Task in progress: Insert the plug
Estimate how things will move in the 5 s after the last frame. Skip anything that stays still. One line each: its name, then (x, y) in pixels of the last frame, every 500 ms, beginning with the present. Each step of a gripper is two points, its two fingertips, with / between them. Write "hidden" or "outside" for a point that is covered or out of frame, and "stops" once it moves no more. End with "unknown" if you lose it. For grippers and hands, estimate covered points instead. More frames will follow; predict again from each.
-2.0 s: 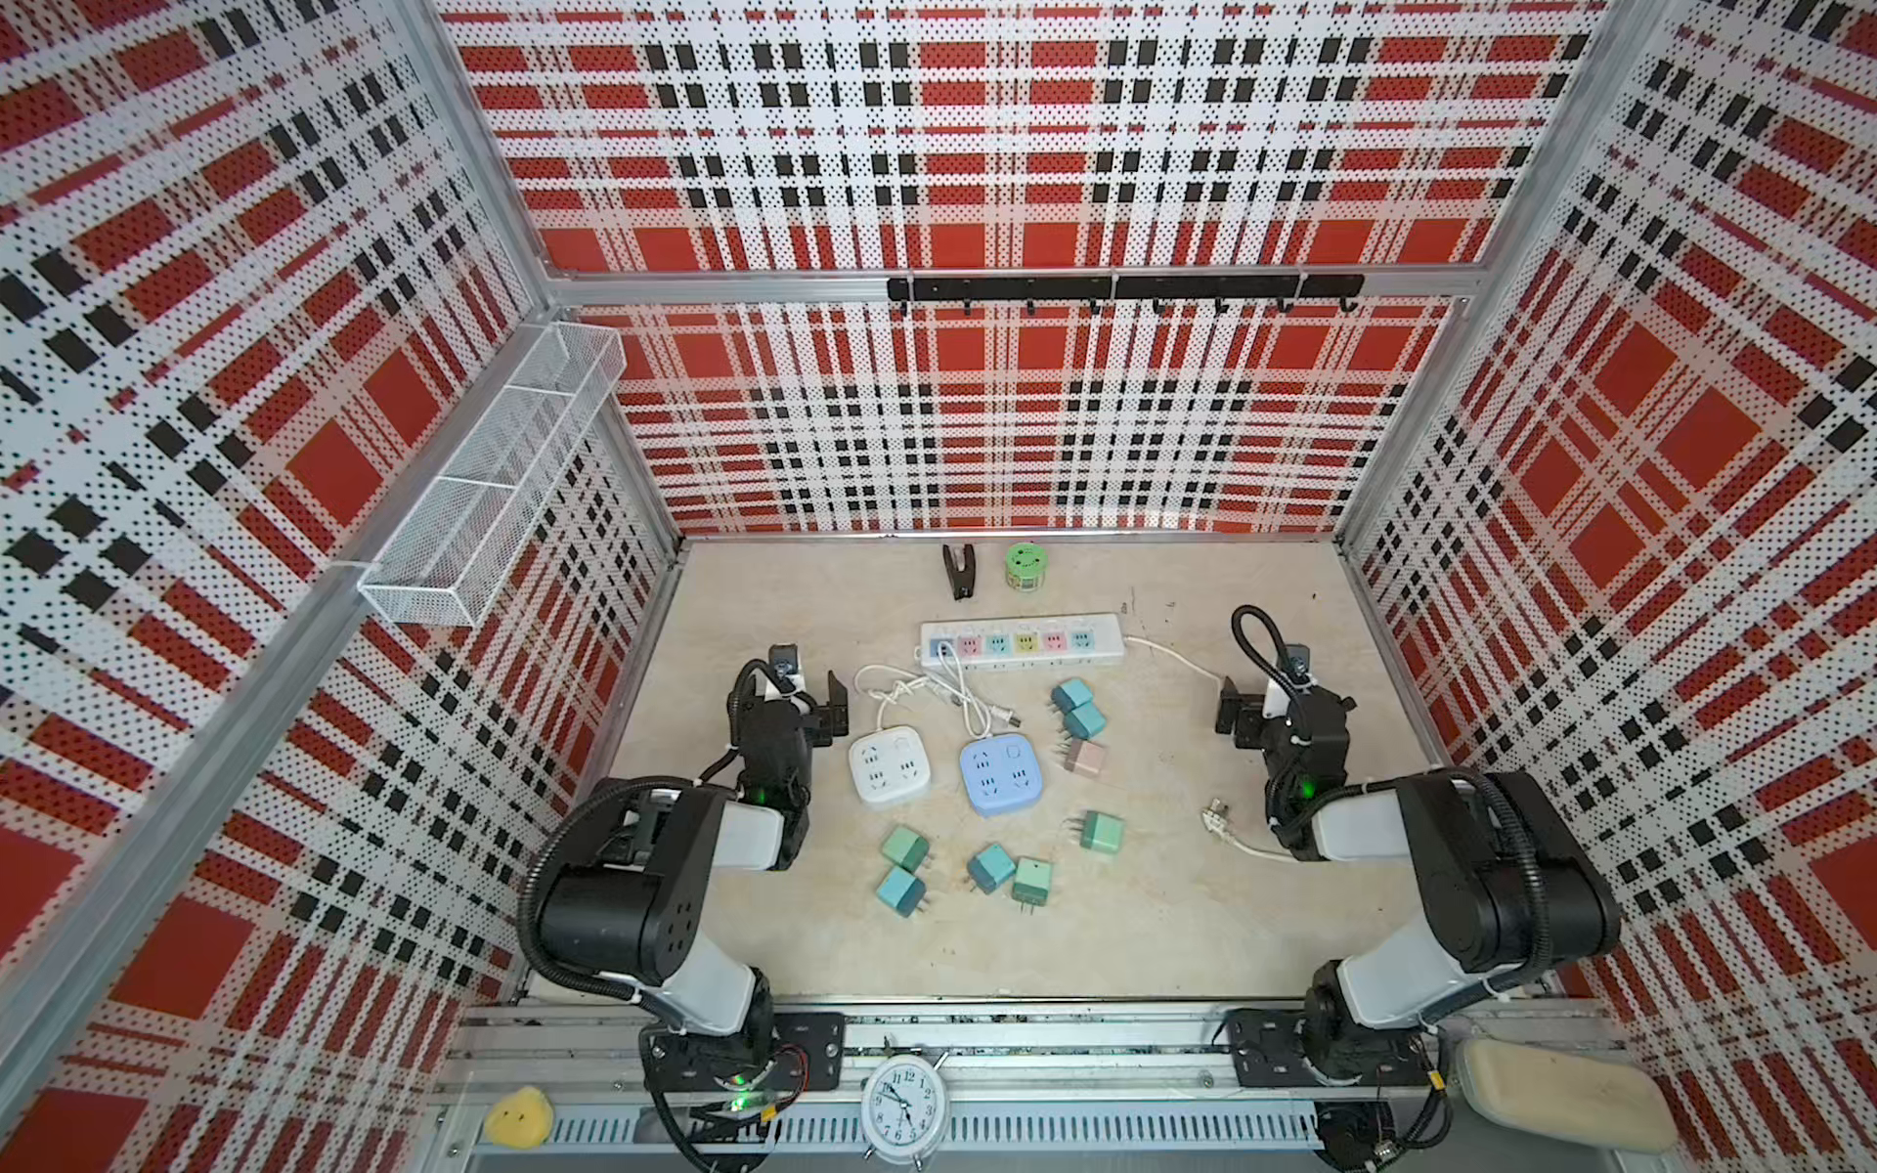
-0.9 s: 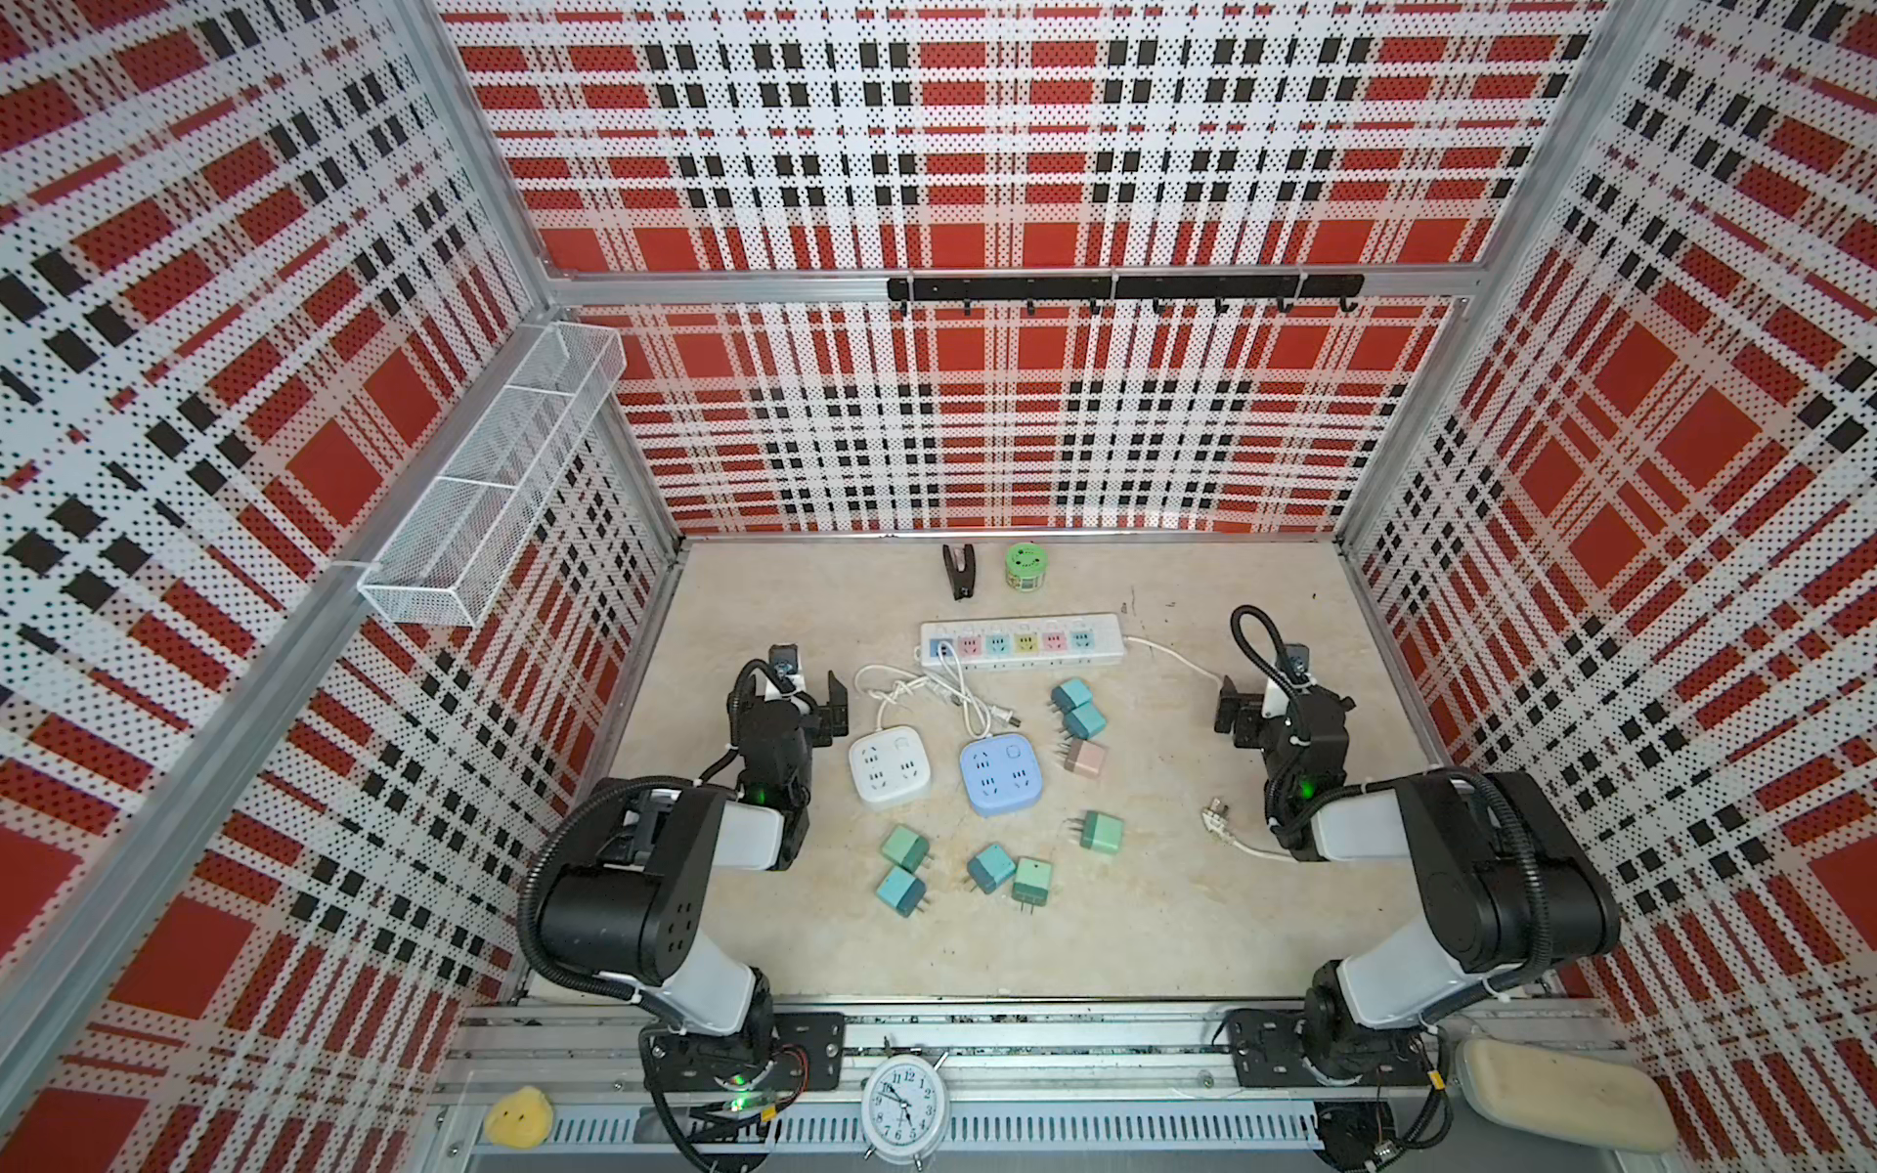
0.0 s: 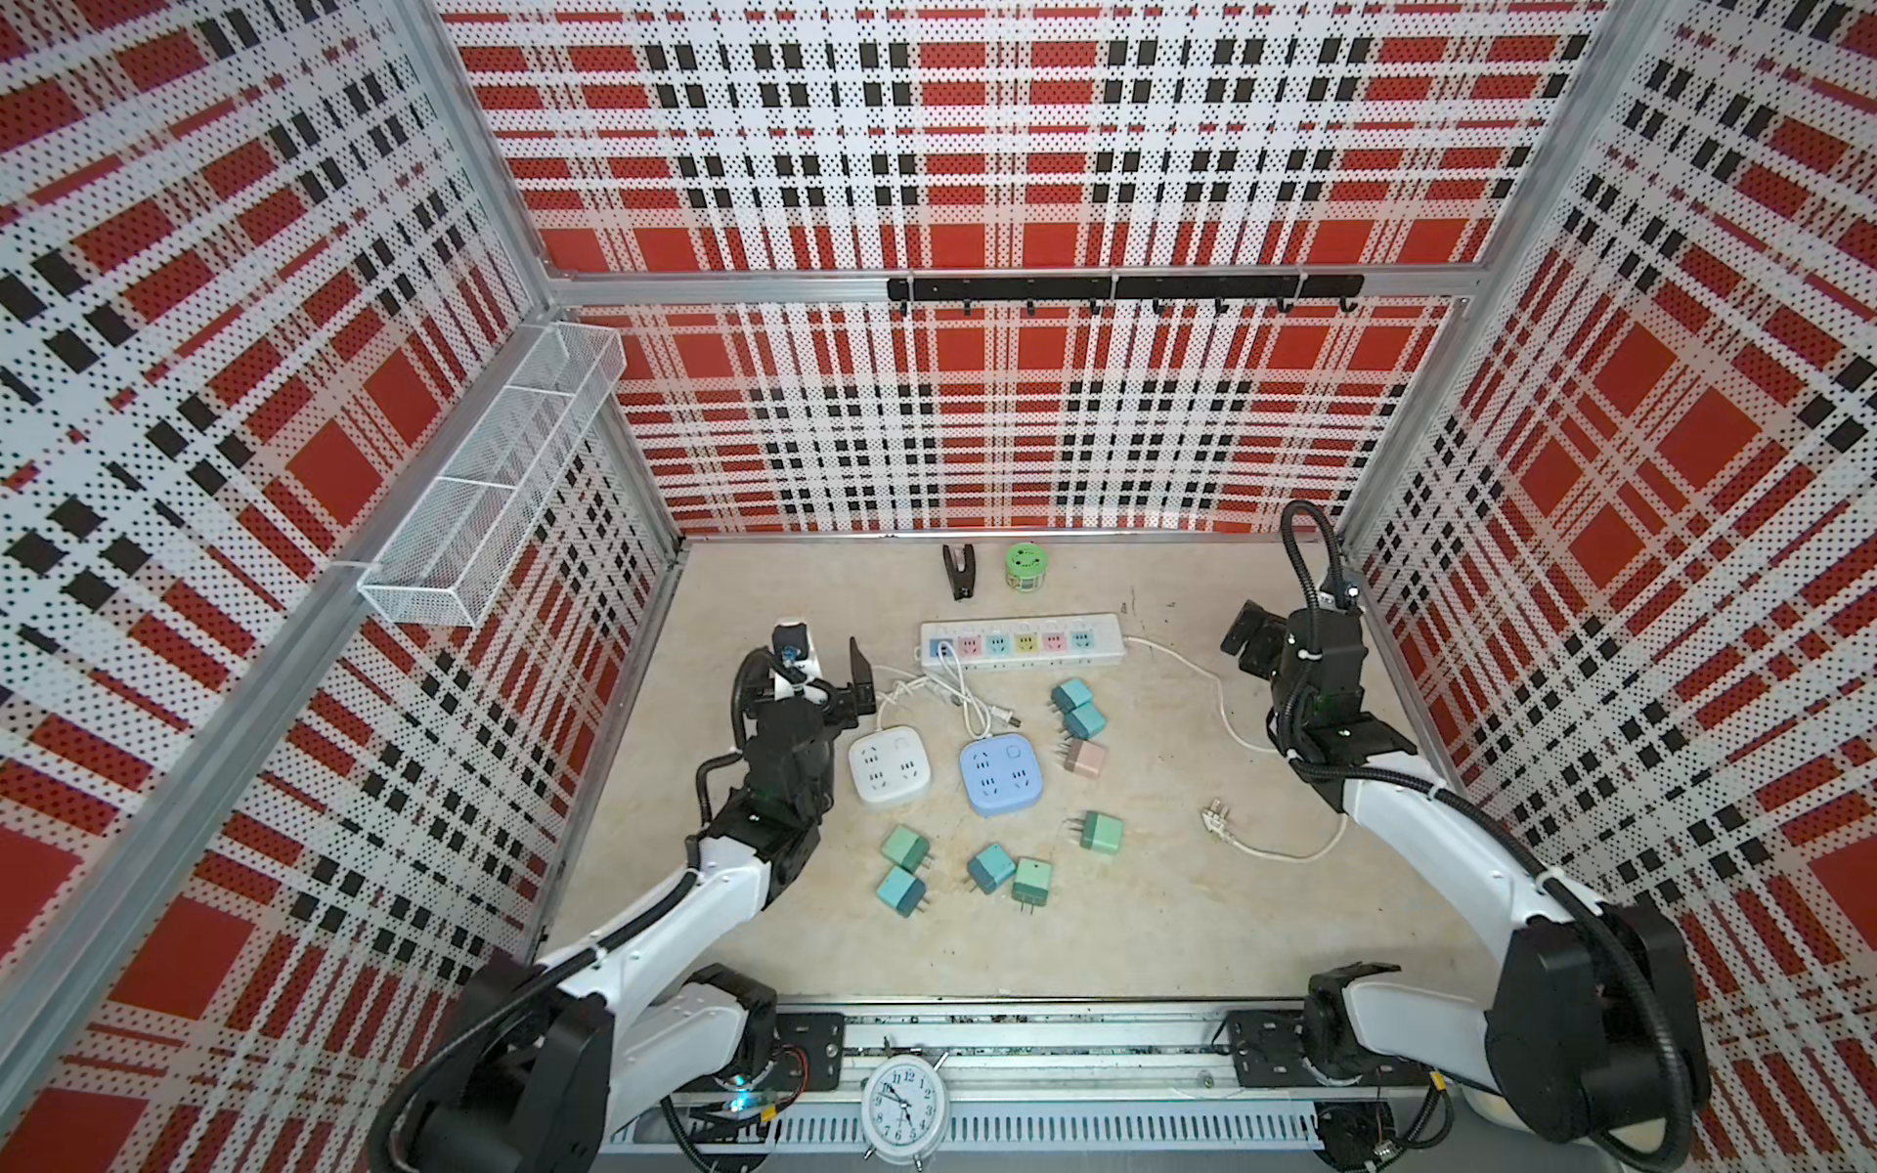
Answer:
long white power strip: (1021, 639) (1021, 639) (1021, 639) (1021, 640) (1024, 642) (1053, 648) (1097, 674) (1107, 694) (1103, 713) stops
pink plug: (1085, 757) (1085, 757) (1085, 757) (1085, 757) (1085, 757) (1085, 757) (1085, 762) (1089, 790) (1092, 815) (1093, 830) (1090, 832)
teal plug: (1070, 695) (1070, 695) (1070, 695) (1070, 695) (1070, 695) (1070, 695) (1076, 707) (1075, 731) (1072, 754) (1070, 769) (1069, 772)
teal plug: (1085, 718) (1085, 718) (1085, 718) (1085, 718) (1085, 718) (1085, 718) (1091, 736) (1091, 757) (1091, 781) (1090, 796) (1087, 798)
blue square socket: (1000, 771) (1000, 771) (1000, 771) (1000, 771) (1000, 771) (1000, 771) (1006, 783) (1003, 787) (994, 801) stops
robot's left gripper: (773, 648)/(852, 642) (745, 669)/(811, 637) (836, 660)/(901, 639) (903, 619)/(957, 605) (910, 637)/(961, 620) (960, 629)/(1011, 619) (1011, 640)/(1065, 637) (1015, 683)/(1074, 690) (1002, 709)/(1063, 717) stops
robot's right gripper: (1250, 605)/(1322, 633) (1205, 622)/(1260, 646) (1143, 633)/(1181, 646) (1103, 592)/(1142, 602) (1083, 614)/(1120, 624) (1111, 634)/(1147, 643) (1163, 666)/(1203, 679) (1174, 684)/(1217, 697) (1164, 707)/(1209, 717) (1159, 719)/(1203, 733) (1148, 706)/(1203, 723)

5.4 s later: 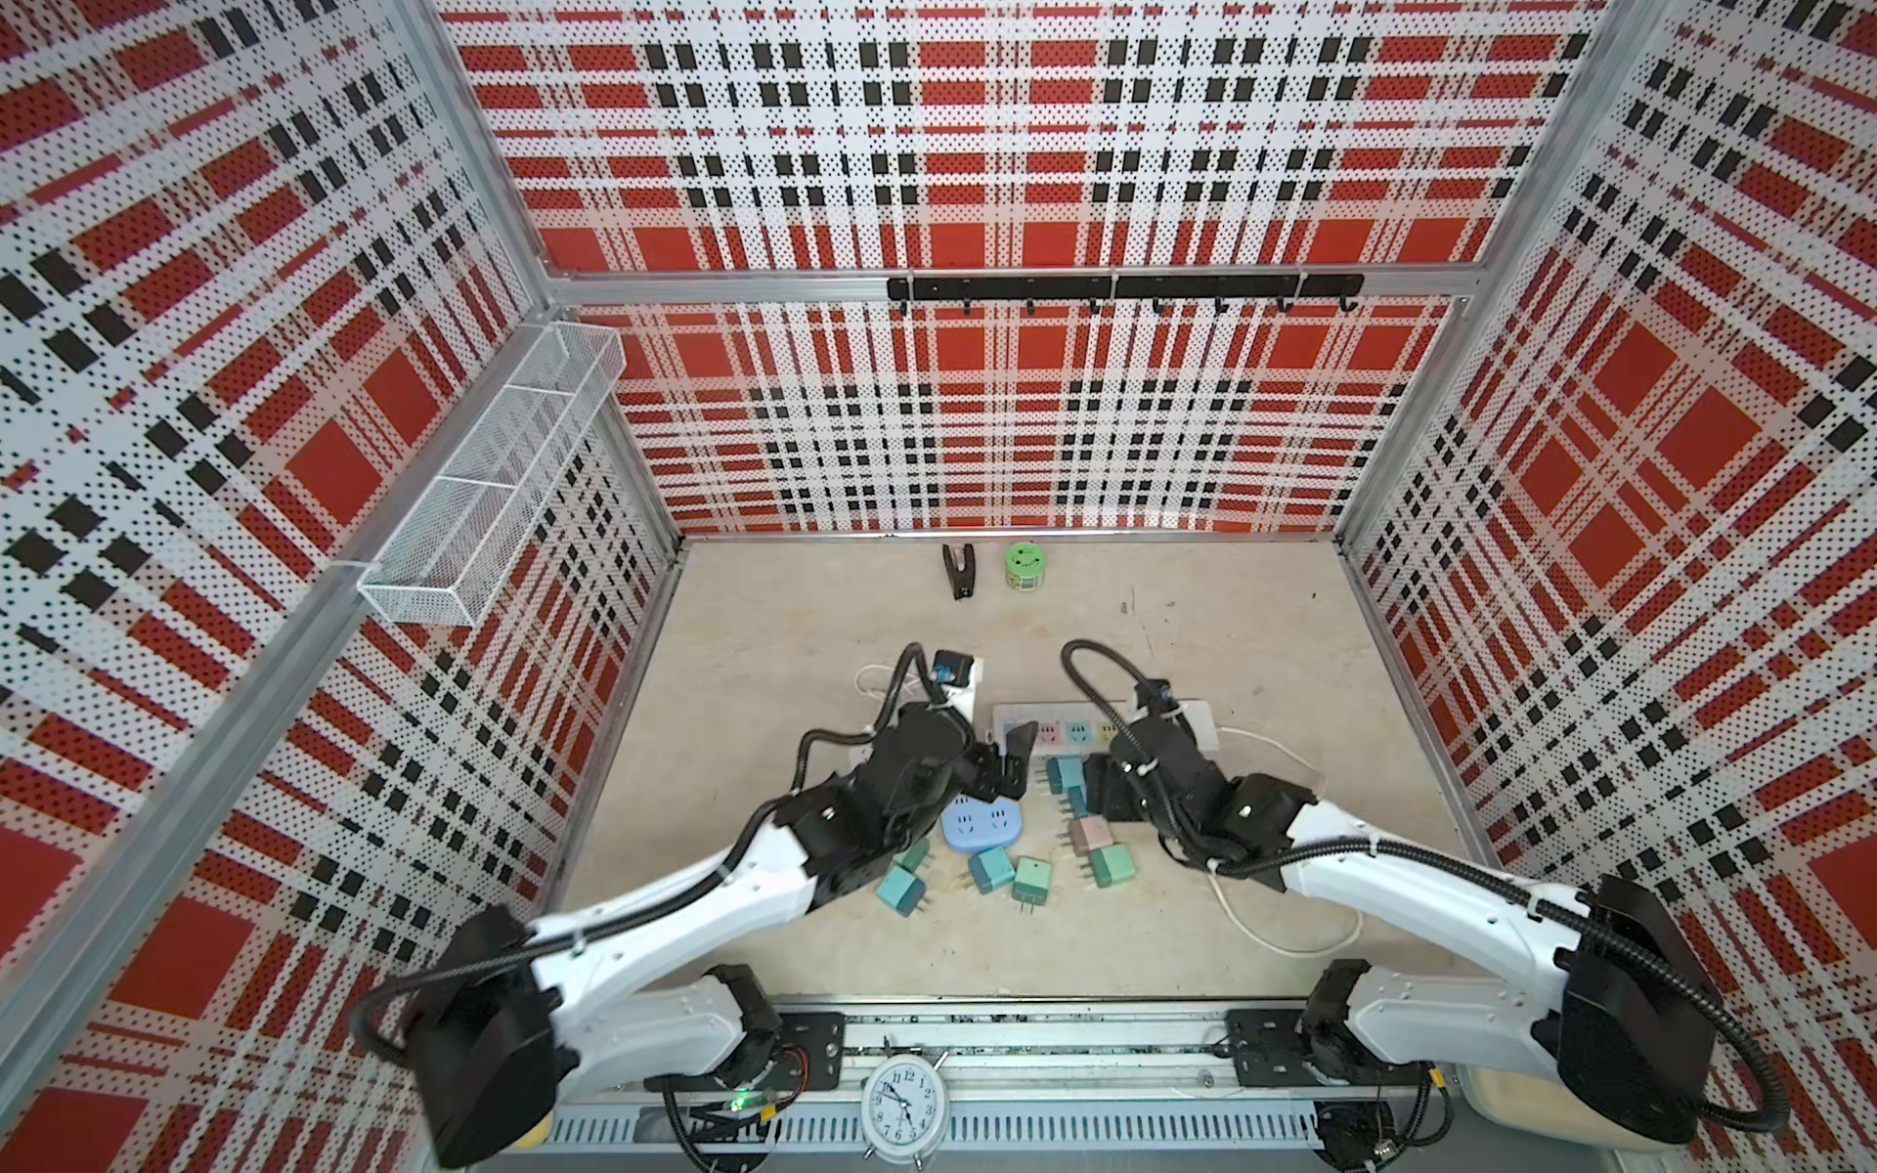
green plug: (1112, 865) hidden hidden hidden hidden (1138, 868) (1138, 871) hidden hidden hidden (1062, 762)
robot's left gripper: (956, 704)/(1029, 725) (856, 765)/(930, 780) (832, 767)/(911, 777) (828, 770)/(907, 782) (814, 774)/(892, 781) (821, 780)/(898, 788) (823, 782)/(900, 791) (823, 782)/(900, 792) (821, 782)/(898, 791) (809, 784)/(886, 786) (819, 767)/(896, 771)
robot's right gripper: (1088, 766)/(1144, 766) (1072, 858)/(1136, 845) (1087, 873)/(1160, 856) (1090, 875)/(1155, 864) (1140, 898)/(1201, 894) (1155, 884)/(1200, 884) (1113, 875)/(1169, 872) (1105, 876)/(1148, 872) (1107, 867)/(1136, 863) (1096, 823)/(1124, 813) (1063, 775)/(1090, 759)

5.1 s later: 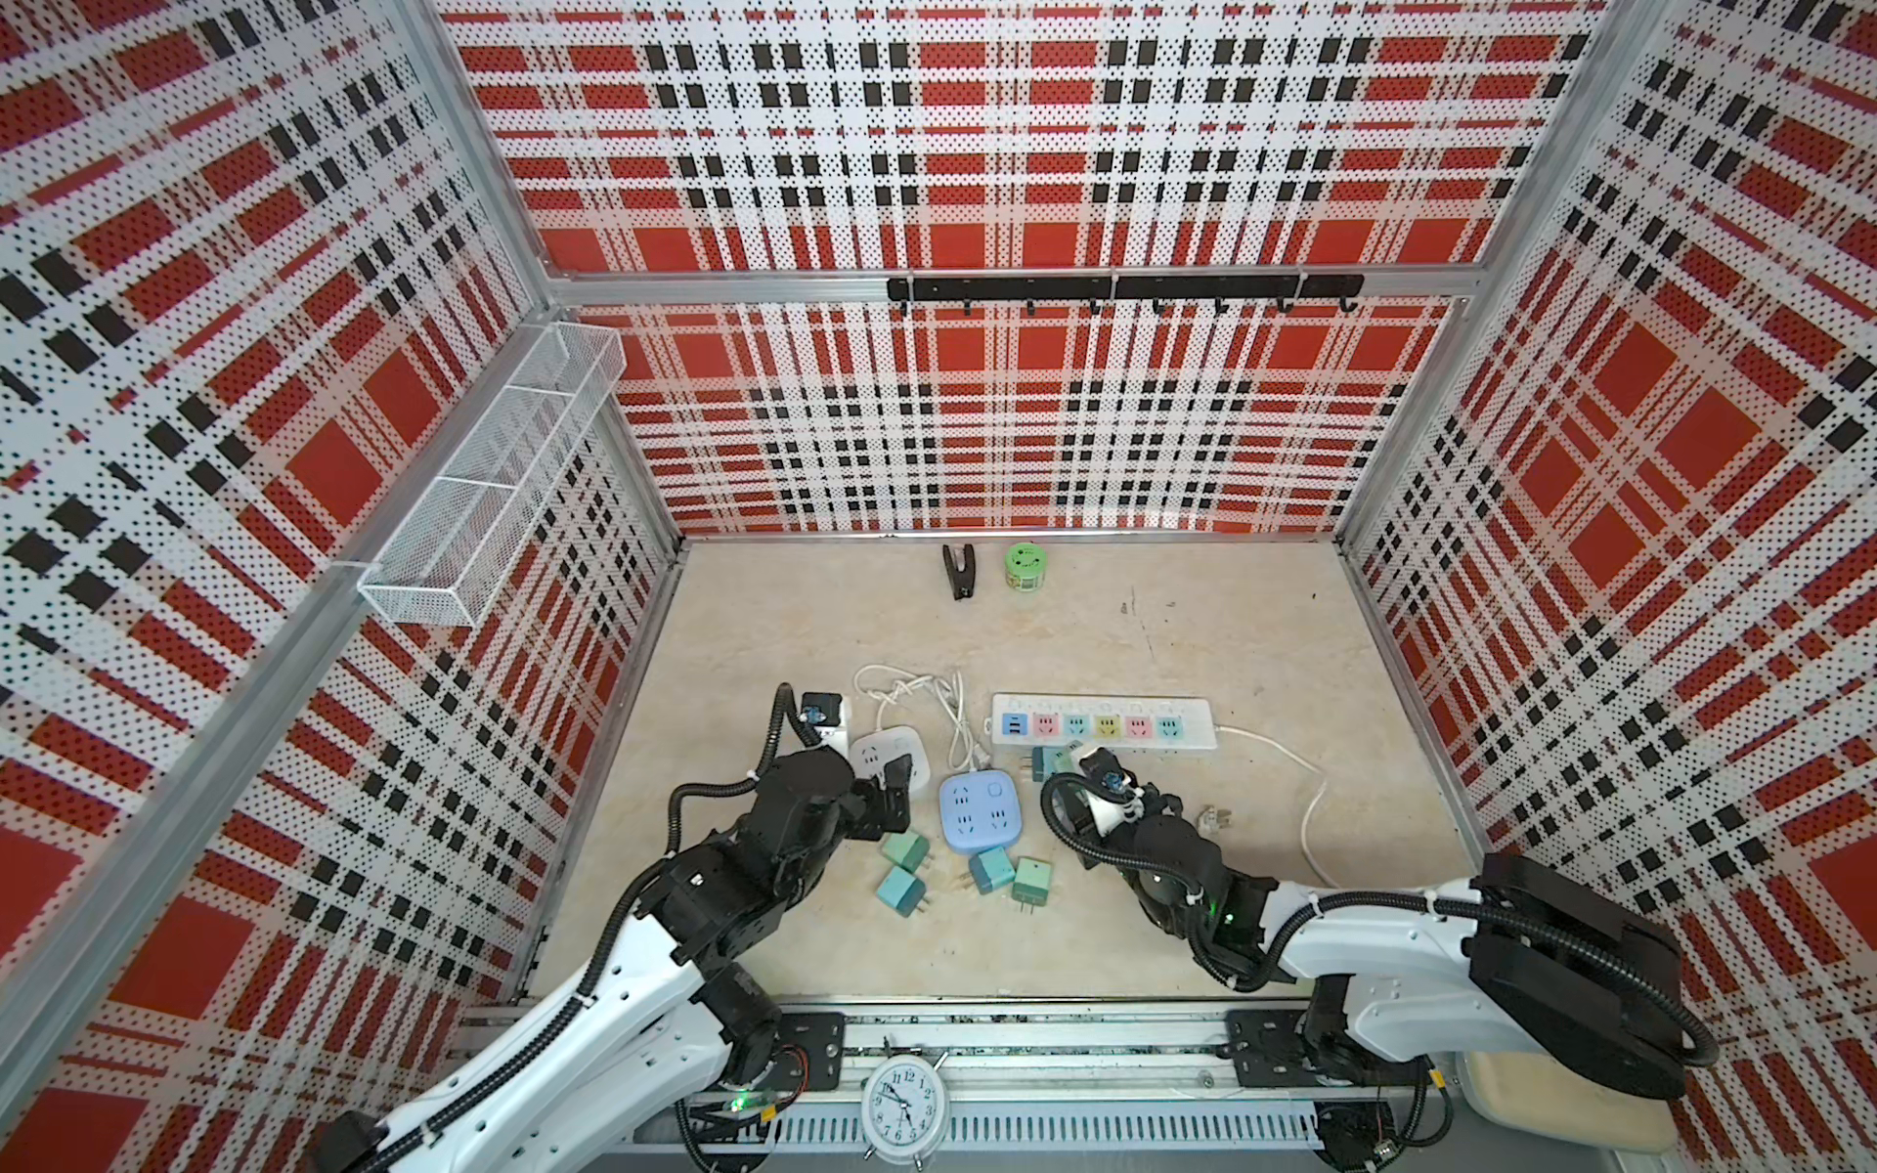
green plug: (1062, 762) (1051, 770) (1053, 774) (1056, 774) (1056, 774) (1059, 774) (1062, 774) hidden hidden hidden (1155, 704)
robot's left gripper: (833, 756)/(909, 762) (925, 763)/(988, 793) (987, 759)/(1047, 798) (1012, 760)/(1066, 798) (1016, 757)/(1072, 797) (1044, 762)/(1079, 789) (1059, 767)/(1077, 781) (1026, 728)/(1044, 745) (1065, 775)/(1074, 798) (1134, 721)/(1138, 743) (1166, 688)/(1168, 707)
robot's right gripper: (1056, 773)/(1083, 756) (1035, 781)/(1060, 759) (1038, 790)/(1061, 764) (1040, 795)/(1062, 767) (1039, 801)/(1061, 772) (1039, 799)/(1061, 769) (1039, 800)/(1081, 751) (1136, 722)/(1212, 707) (1227, 688)/(1298, 704) (1245, 693)/(1302, 718) (1281, 696)/(1322, 725)

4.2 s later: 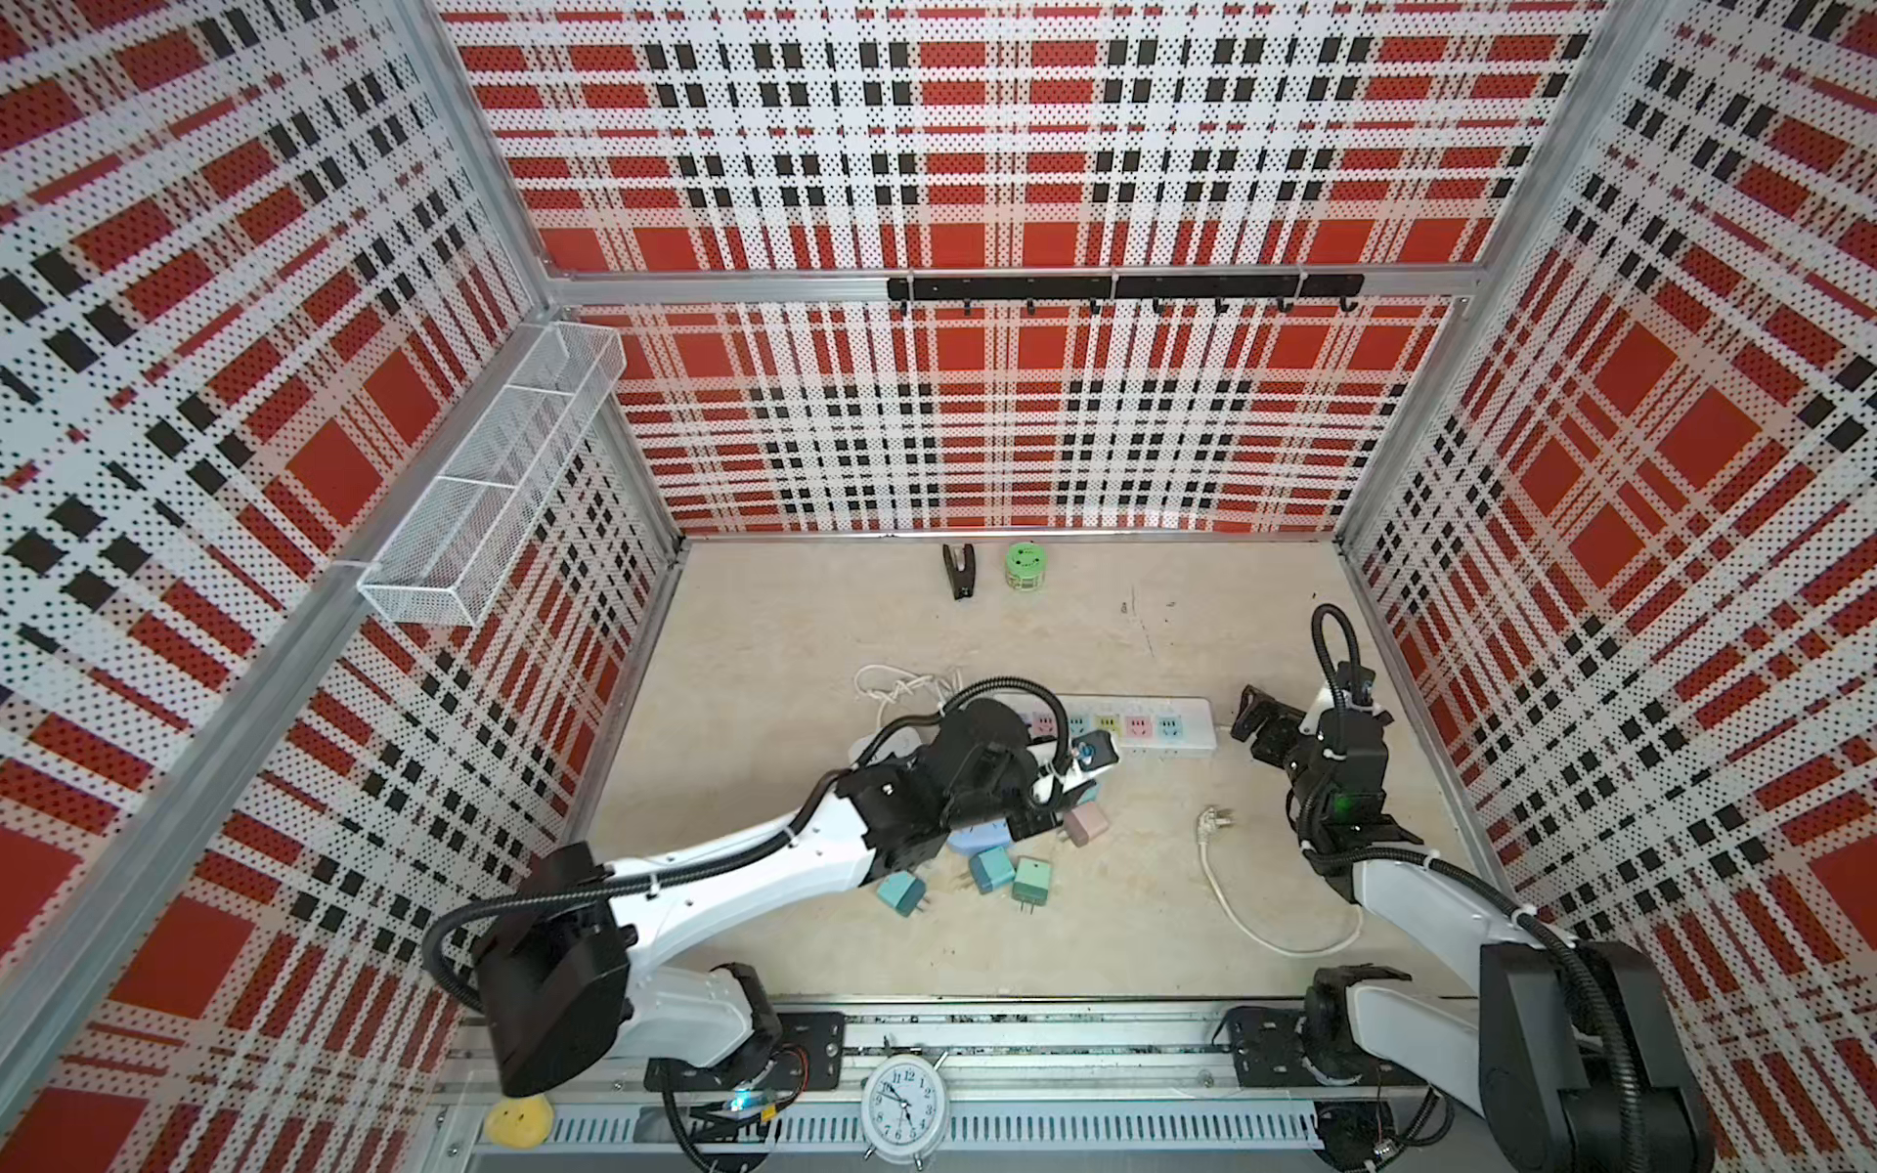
robot's left gripper: (1084, 758)/(1091, 780) (1152, 693)/(1155, 714) (1174, 695)/(1176, 713) (1185, 708)/(1188, 725) (1184, 705)/(1187, 722) (1186, 701)/(1190, 717) (1184, 708)/(1189, 725) (1172, 692)/(1179, 706) (1166, 701)/(1170, 718) (1154, 702)/(1158, 719) (1151, 706)/(1154, 723)

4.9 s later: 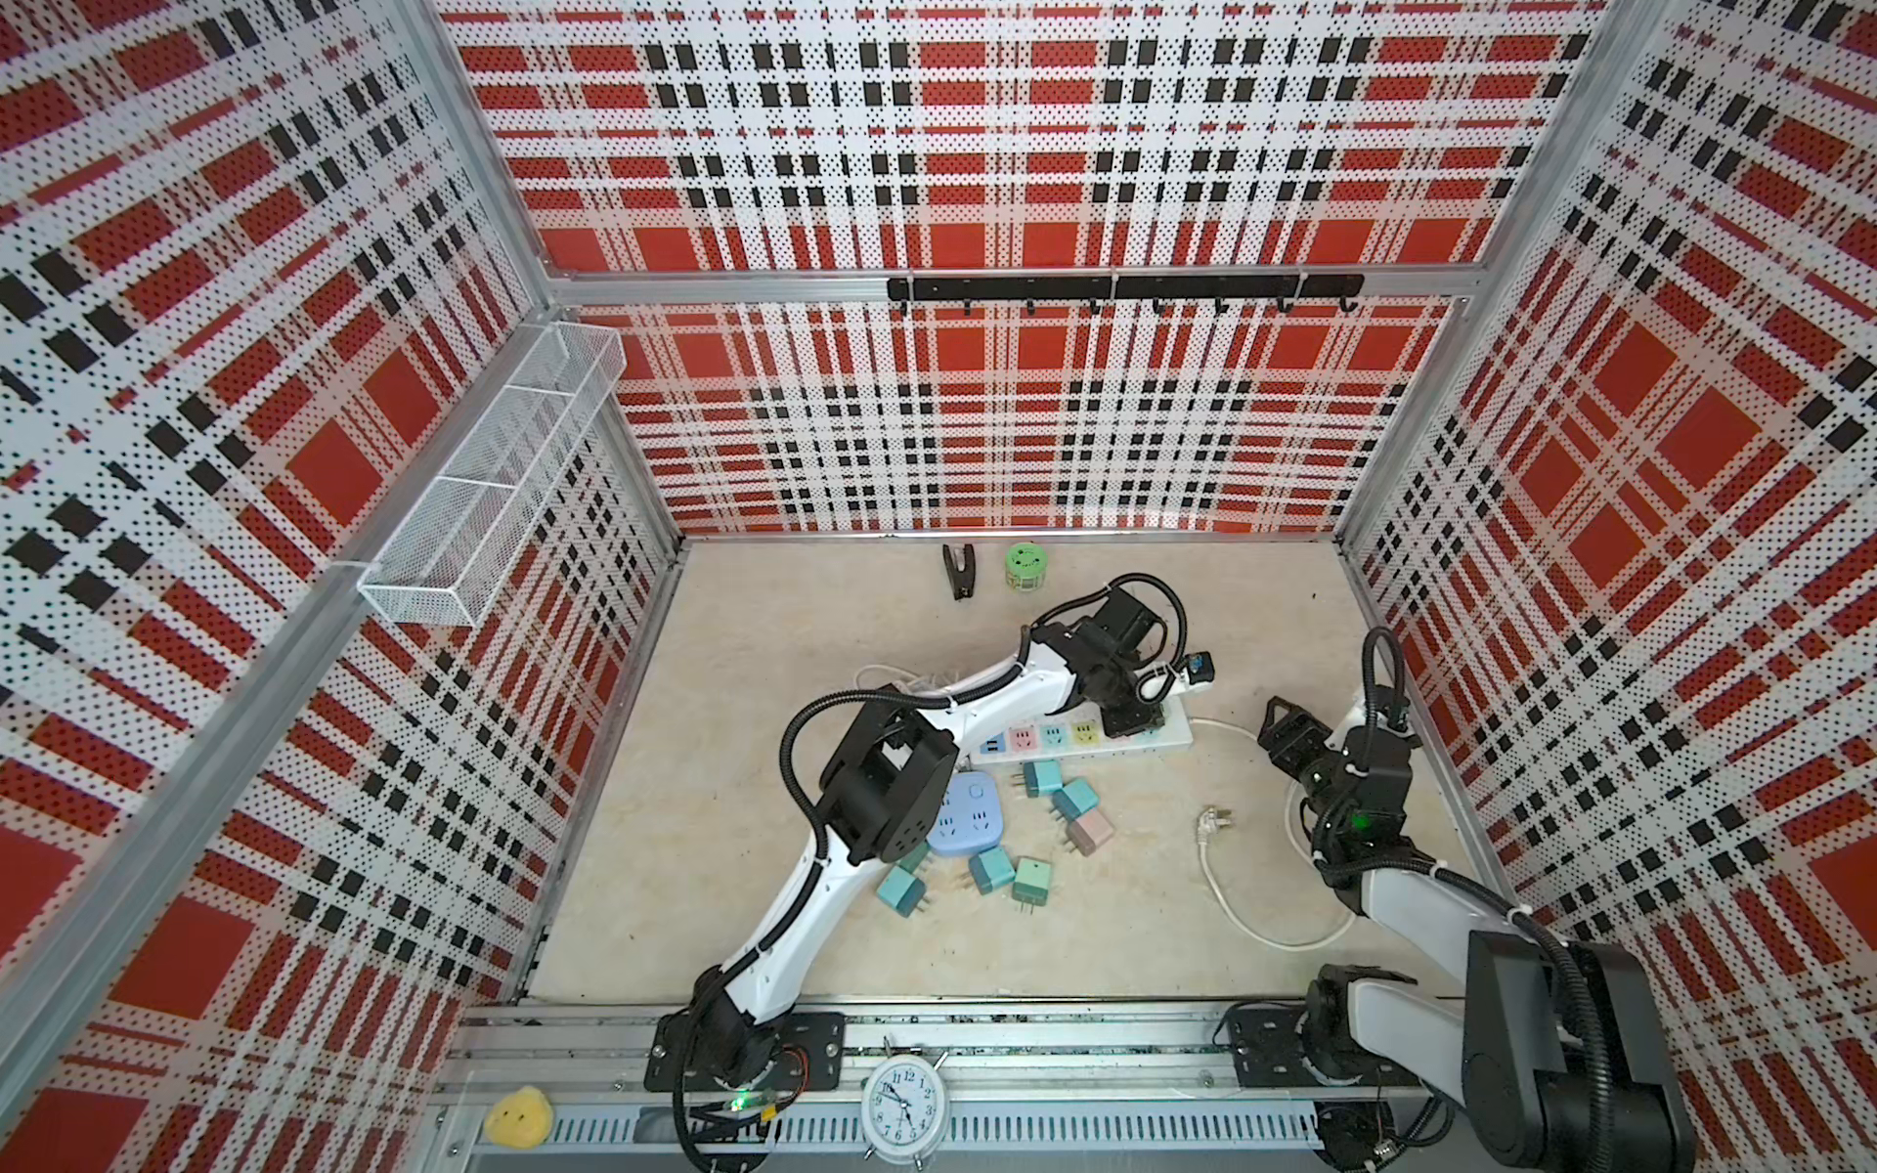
robot's left gripper: (1152, 706)/(1155, 723) (1145, 703)/(1148, 719) (1107, 682)/(1125, 742) (1030, 642)/(1086, 714) (791, 735)/(872, 744) (759, 772)/(838, 766) (777, 772)/(854, 769) (791, 772)/(866, 773) stops
robot's right gripper: (1273, 701)/(1312, 729) (1274, 701)/(1314, 729) (1273, 700)/(1315, 730) (1260, 698)/(1311, 732) (1162, 710)/(1209, 718) (1093, 788)/(1141, 783) (1081, 824)/(1138, 813) (1060, 817)/(1119, 805) (1077, 829)/(1135, 817) (1119, 841)/(1177, 833) (1097, 850)/(1149, 842)

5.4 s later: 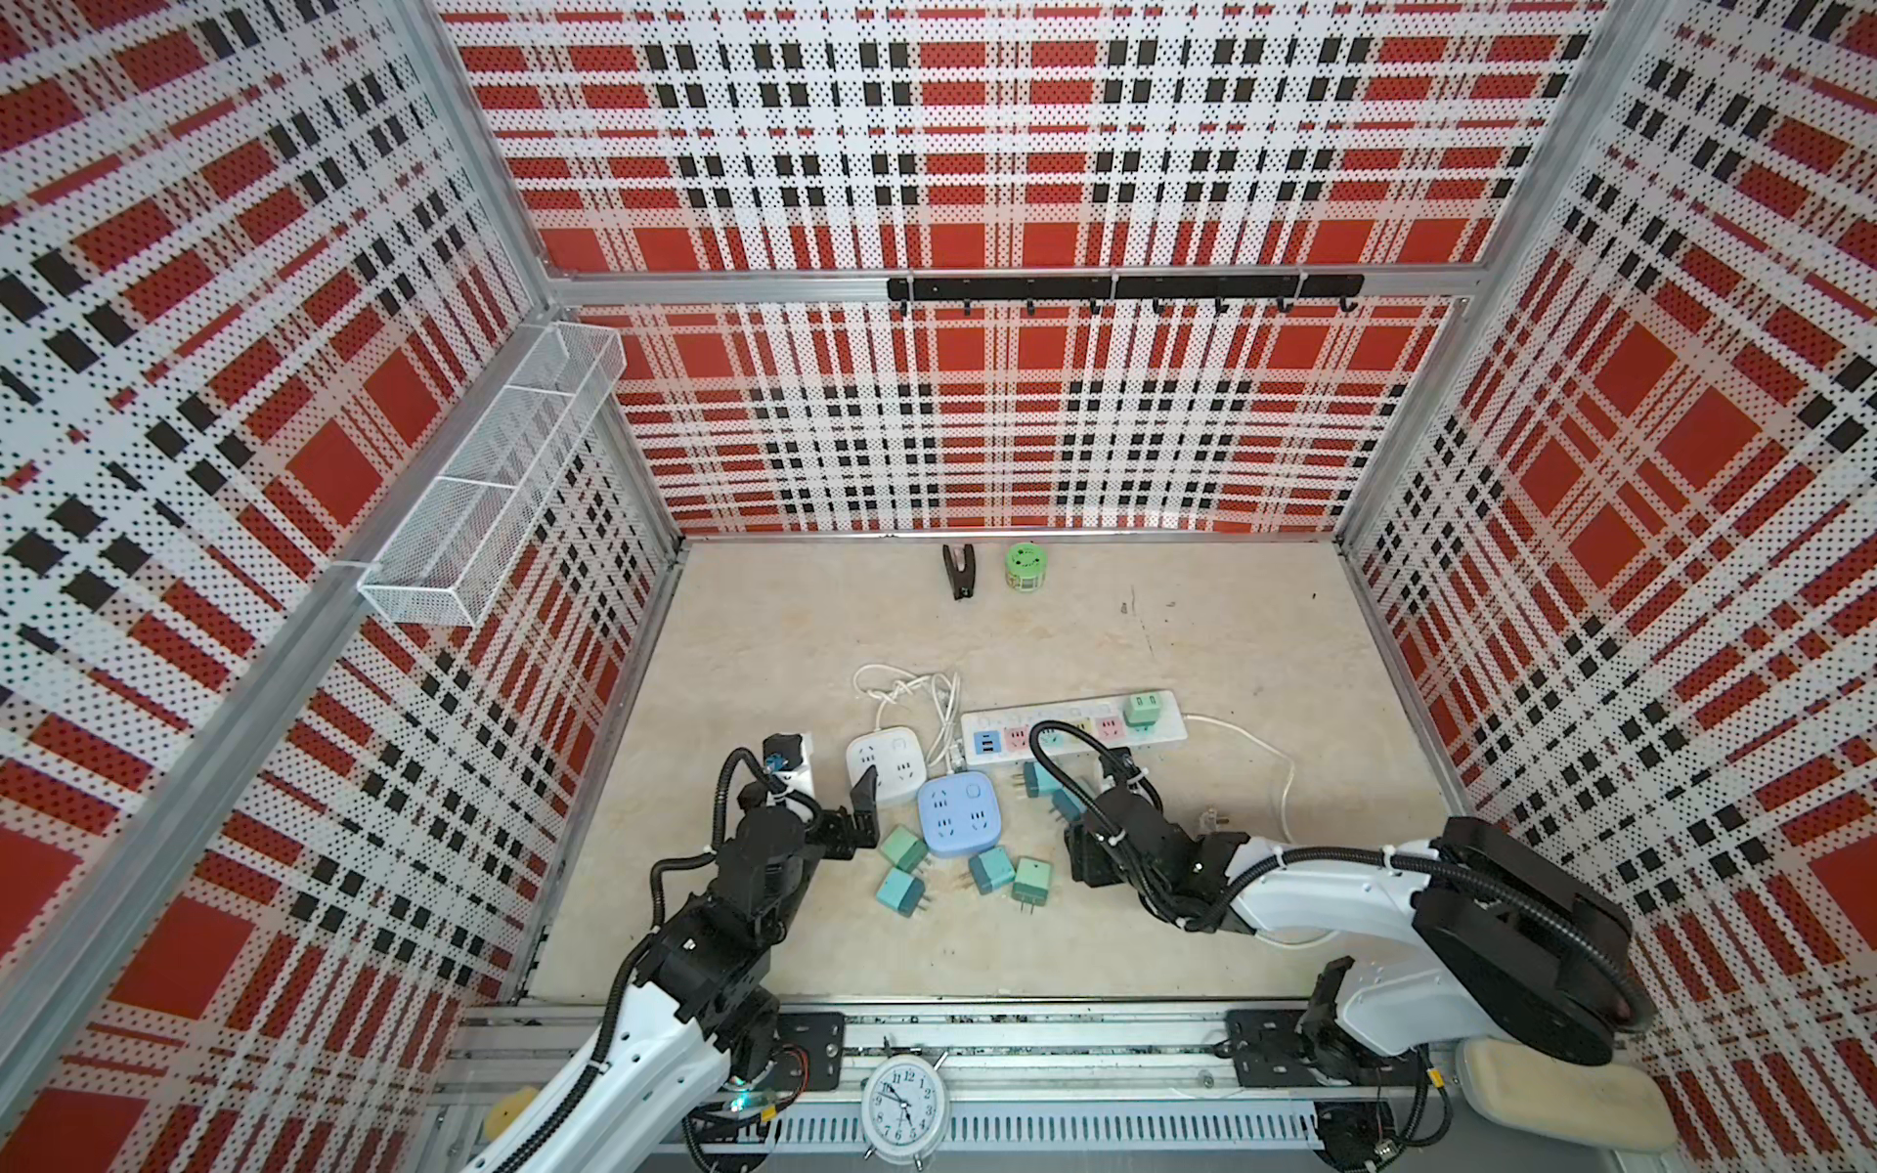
pink plug: hidden hidden hidden hidden (1088, 792) (1084, 786) (1079, 792) (1079, 795) (1072, 793) (1048, 782) (994, 768)
robot's left gripper: (796, 768)/(871, 771) (796, 768)/(871, 771) (796, 768)/(871, 771) (788, 765)/(862, 765) (828, 768)/(891, 777) (944, 750)/(996, 781) (997, 759)/(1047, 795) (1039, 771)/(1081, 802) (1080, 782)/(1096, 793) (1075, 774)/(1090, 786) (994, 760)/(1010, 774)
robot's right gripper: (1066, 836)/(1114, 829) (1076, 835)/(1113, 828) (1082, 836)/(1110, 829) (1075, 811)/(1102, 800) (1069, 798)/(1093, 780) (1071, 791)/(1094, 768) (1058, 808)/(1079, 781) (1054, 811)/(1074, 782) (1054, 810)/(1074, 780) (1052, 816)/(1091, 763) (1099, 783)/(1167, 739)

